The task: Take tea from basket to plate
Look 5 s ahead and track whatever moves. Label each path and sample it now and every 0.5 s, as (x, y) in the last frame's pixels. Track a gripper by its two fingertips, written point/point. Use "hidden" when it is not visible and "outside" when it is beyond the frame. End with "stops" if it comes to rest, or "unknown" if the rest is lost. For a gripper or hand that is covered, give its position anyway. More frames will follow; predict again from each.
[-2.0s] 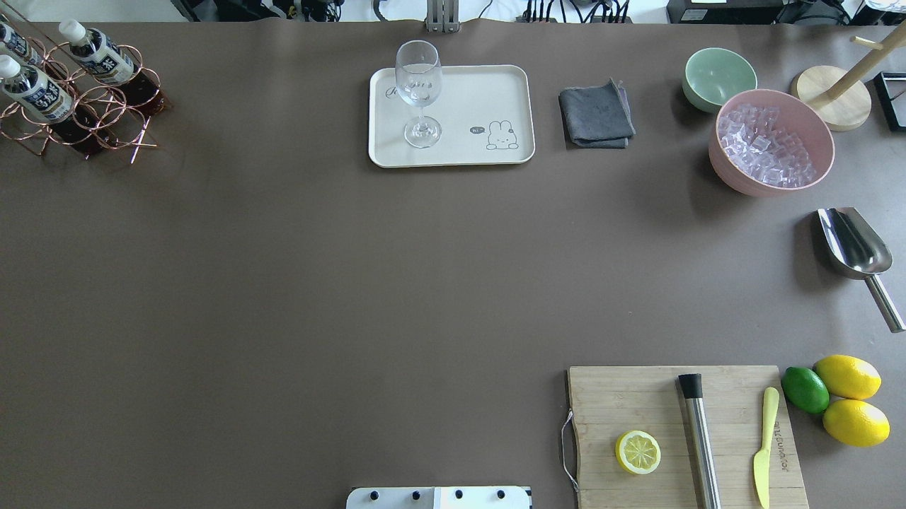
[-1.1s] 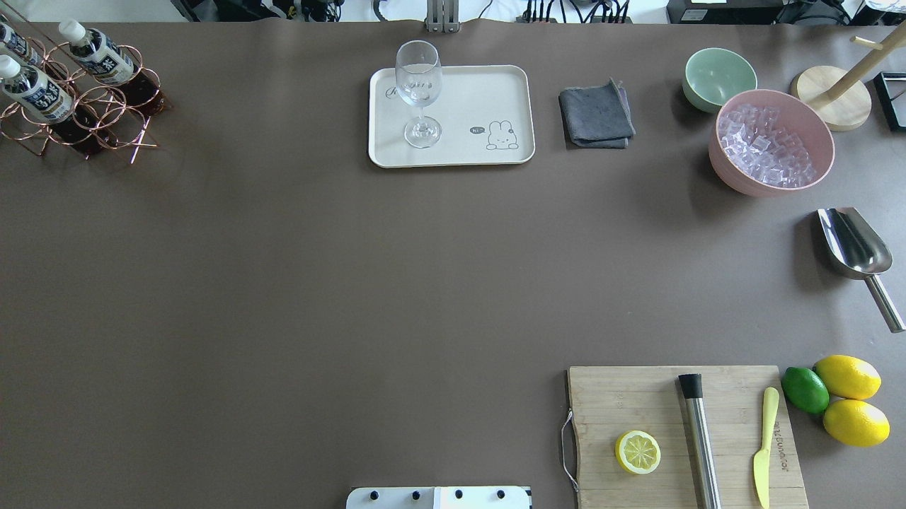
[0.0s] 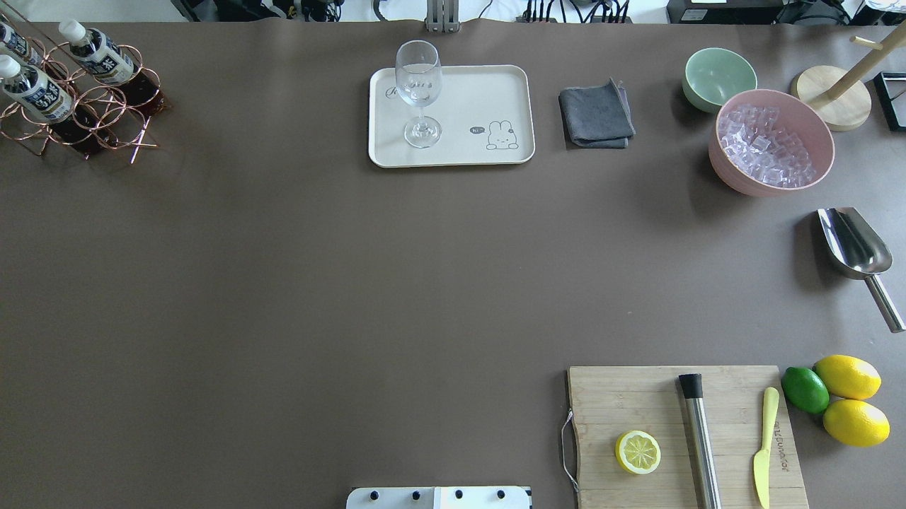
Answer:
copper wire basket: (68, 96) (68, 96) (67, 96) (63, 96) (59, 107) (82, 136) (117, 176) (248, 216) (324, 278) (376, 335) (400, 355)
tea bottle with white cap: (115, 69) (115, 69) (113, 69) (108, 69) (103, 73) (139, 88) (193, 137) (304, 164) (388, 230) (439, 292) (463, 313)
tea bottle with white cap: (55, 109) (55, 109) (54, 109) (49, 110) (35, 115) (66, 143) (118, 192) (247, 236) (326, 298) (379, 354) (404, 373)
tea bottle with white cap: (27, 58) (27, 58) (26, 58) (22, 60) (11, 68) (24, 87) (58, 136) (183, 182) (264, 248) (313, 301) (338, 317)
robot's left gripper: outside outside outside outside outside outside (123, 133)/(126, 118) (248, 219)/(250, 203) (340, 273)/(341, 257) (397, 284)/(396, 268) (417, 282)/(415, 266)
robot's right gripper: outside outside (867, 115)/(904, 99) (810, 129)/(837, 99) (760, 137)/(775, 89) (713, 129)/(723, 72) (697, 141)/(702, 79) (689, 139)/(696, 75) (654, 139)/(669, 77) (616, 167)/(633, 108) (602, 165)/(619, 105)

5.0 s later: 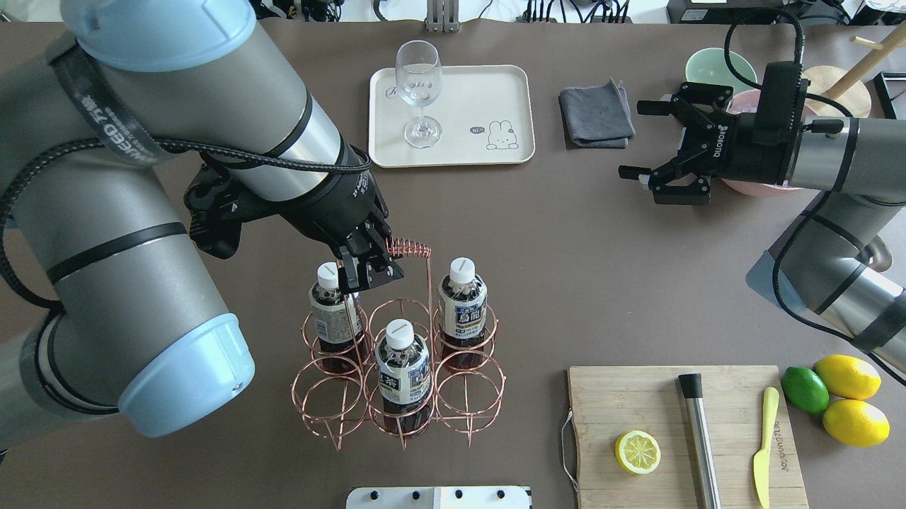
copper wire basket: (399, 356) (434, 278) (436, 276) (440, 285) (445, 296) (445, 299) (444, 300) (443, 301) (444, 303) (447, 315) (447, 315)
tea bottle with white cap: (463, 314) (497, 244) (498, 240) (498, 246) (498, 253) (498, 256) (497, 257) (497, 259) (497, 260) (503, 272) (503, 273)
tea bottle with white cap: (403, 375) (438, 303) (440, 300) (444, 308) (449, 316) (449, 319) (448, 319) (446, 320) (446, 321) (450, 335) (450, 336)
tea bottle with white cap: (337, 318) (369, 250) (371, 247) (373, 255) (376, 263) (377, 264) (377, 264) (377, 264) (377, 266) (379, 277) (379, 279)
robot's left gripper: (416, 282)/(415, 266) (439, 291)/(437, 275) (446, 278)/(444, 263) (444, 263)/(442, 248) (442, 264)/(439, 249) (443, 266)/(441, 251) (445, 266)/(443, 251) (445, 270)/(443, 254) (448, 273)/(446, 257) (448, 281)/(447, 266) (447, 282)/(446, 267)
robot's right gripper: (602, 165)/(619, 106) (594, 167)/(610, 107) (588, 170)/(604, 110) (561, 170)/(576, 111) (545, 173)/(560, 114) (533, 186)/(549, 127) (508, 224)/(521, 167) (501, 243)/(513, 187) (499, 248)/(512, 193) (491, 256)/(504, 200) (487, 261)/(499, 212)

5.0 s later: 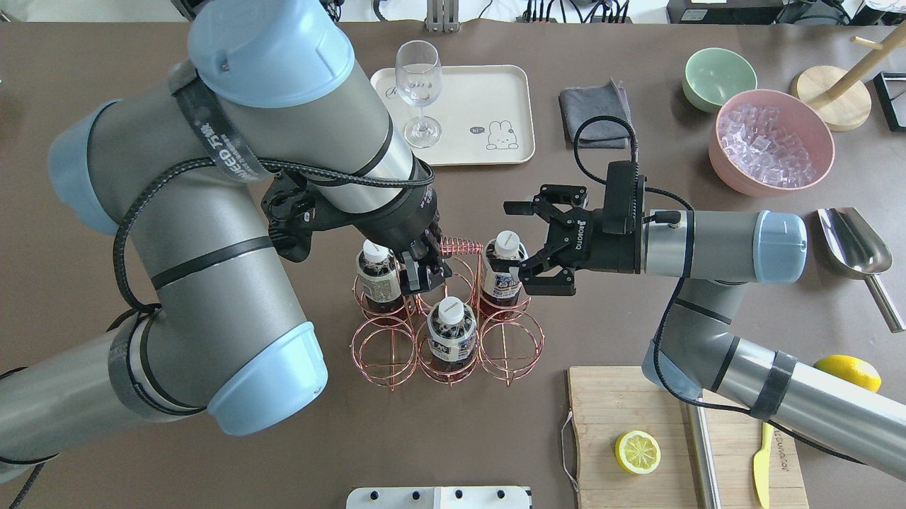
copper wire basket: (447, 315) (447, 315) (447, 315) (445, 315) (452, 311) (451, 311) (410, 286) (368, 261) (322, 232) (241, 176) (161, 120)
tea bottle with white cap: (503, 273) (503, 273) (504, 273) (507, 270) (511, 246) (514, 238) (537, 172) (559, 106) (576, 50) (547, 69) (519, 87)
tea bottle with white cap: (450, 336) (450, 336) (449, 336) (448, 336) (457, 331) (455, 331) (413, 307) (370, 283) (323, 255) (241, 195) (159, 135)
tea bottle with white cap: (379, 279) (379, 279) (379, 278) (378, 277) (379, 280) (379, 280) (341, 255) (303, 230) (260, 201) (180, 142) (100, 83)
robot's left gripper: (447, 282)/(446, 267) (447, 283)/(446, 267) (447, 282)/(446, 267) (447, 282)/(446, 267) (448, 282)/(447, 267) (447, 283)/(446, 267) (444, 282)/(443, 266) (383, 235)/(383, 219) (229, 174)/(231, 159) (63, 96)/(68, 83) (30, 49)/(33, 38)
robot's right gripper: (487, 261)/(499, 212) (486, 255)/(495, 219) (491, 249)/(496, 230) (493, 246)/(498, 226) (500, 207)/(506, 186) (522, 142)/(528, 122) (550, 72)/(558, 53) (567, 7)/outside outside (514, 13)/(529, 2) (495, 38)/(510, 27)

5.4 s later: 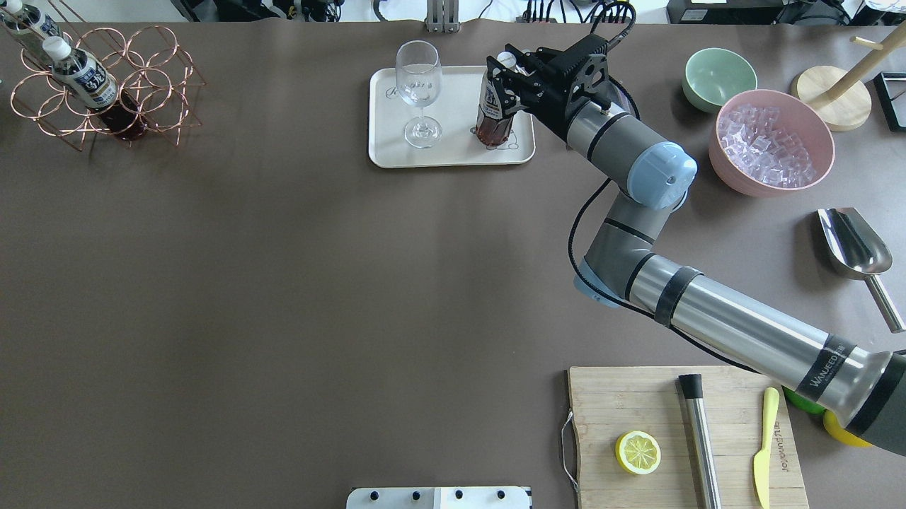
copper wire basket: (99, 76) (83, 72) (67, 68) (72, 75) stops
tea bottle with white cap: (96, 89) (73, 83) (49, 77) (52, 85) stops
tea bottle with white cap: (38, 38) (23, 42) (9, 45) (5, 57) stops
wooden cup stand: (847, 82) (847, 82) (847, 82) (847, 82) (847, 82) (847, 82) (852, 94) (863, 120) (875, 145) (879, 151) (881, 153)
robot's left gripper: (6, 22)/(9, 11) outside outside outside outside outside outside outside outside outside outside
robot's right gripper: (487, 59)/(502, 49) (485, 60)/(506, 47) (489, 53)/(532, 23) (539, 21)/outside (588, 46)/(619, 18) (636, 64)/(669, 44) (726, 61)/(759, 40) (837, 99)/(877, 88) (905, 145)/outside (891, 136)/outside (889, 136)/outside

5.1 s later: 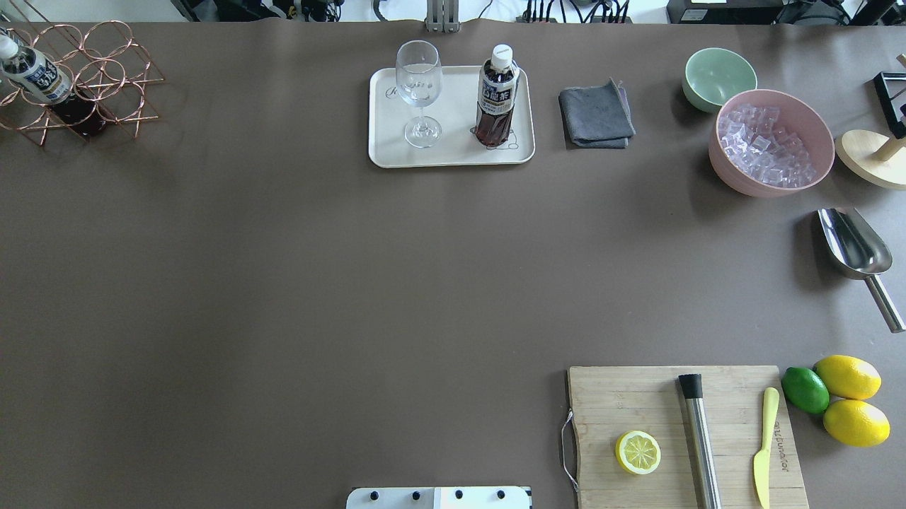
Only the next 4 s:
robot's right gripper: (889, 136)/outside (882, 131)/outside (853, 126)/(903, 122) (837, 124)/(887, 121) (819, 116)/(871, 111) (846, 162)/(903, 160) outside outside outside

